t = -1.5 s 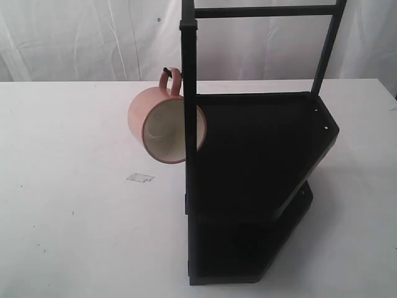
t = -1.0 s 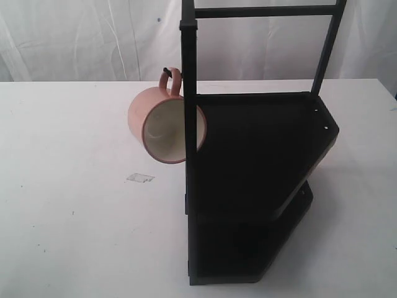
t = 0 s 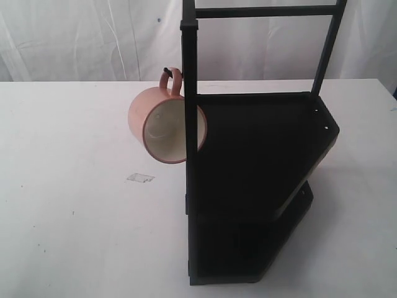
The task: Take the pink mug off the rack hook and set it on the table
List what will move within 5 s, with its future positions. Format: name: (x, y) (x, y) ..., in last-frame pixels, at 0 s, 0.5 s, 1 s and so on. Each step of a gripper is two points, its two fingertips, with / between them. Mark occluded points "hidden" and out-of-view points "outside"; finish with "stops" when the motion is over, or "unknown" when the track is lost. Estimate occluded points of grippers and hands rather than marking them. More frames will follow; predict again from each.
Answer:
robot's left gripper: outside (34, 226)/(36, 227) (87, 177)/(88, 178) (129, 244)/(128, 249) (96, 105)/(98, 107) outside (36, 137)/(38, 139) (79, 119)/(81, 121) (108, 128)/(137, 149) (125, 130)/(154, 146) (128, 110)/(152, 122)

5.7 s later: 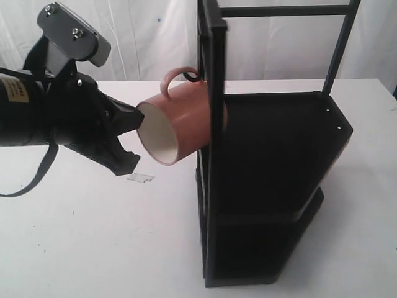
pink mug: (182, 119) (181, 121) (169, 127) (149, 115) (130, 107) (111, 110) (95, 113) (101, 139) (113, 155) (131, 171) (136, 176)
robot's left gripper: (135, 116)/(139, 120) (134, 116)/(139, 120) (119, 121)/(123, 125) (114, 116)/(118, 120) (81, 104)/(86, 107) (52, 105)/(57, 108) (42, 103)/(46, 106) (47, 117)/(52, 121) (86, 141)/(90, 145) (113, 150)/(116, 153) (114, 156)/(117, 159)

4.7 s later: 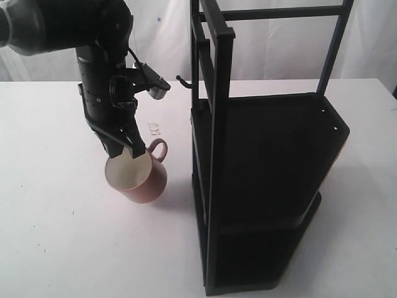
robot's left gripper: (114, 153)/(116, 156) (114, 156)/(117, 159) (114, 161)/(117, 164) (108, 155)/(123, 172) (70, 96)/(90, 113) (3, 101)/(6, 103) outside outside outside outside outside

